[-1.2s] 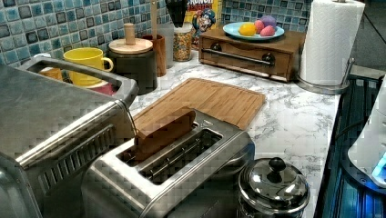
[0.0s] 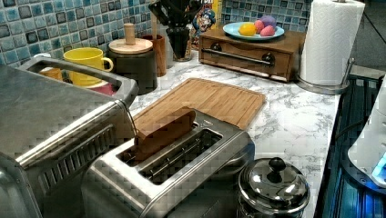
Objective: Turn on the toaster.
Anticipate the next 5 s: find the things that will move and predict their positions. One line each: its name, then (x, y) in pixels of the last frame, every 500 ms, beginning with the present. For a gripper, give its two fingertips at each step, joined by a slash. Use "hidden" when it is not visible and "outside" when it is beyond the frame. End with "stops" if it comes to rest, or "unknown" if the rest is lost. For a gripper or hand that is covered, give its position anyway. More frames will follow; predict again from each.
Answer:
brown toast slice: (166, 139) (166, 139) (166, 139) (166, 139) (166, 139) (166, 139) (166, 139) (166, 139) (166, 139) (166, 150) (165, 158)
black robot gripper: (180, 58)/(181, 56) (190, 75)/(191, 73) (199, 80)/(201, 79) (212, 86)/(213, 84) (226, 100)/(226, 99) (234, 110)/(233, 109) (230, 116)/(229, 114) (227, 117)/(226, 115) (231, 128)/(230, 126) (228, 139)/(227, 137) (226, 146)/(224, 144)

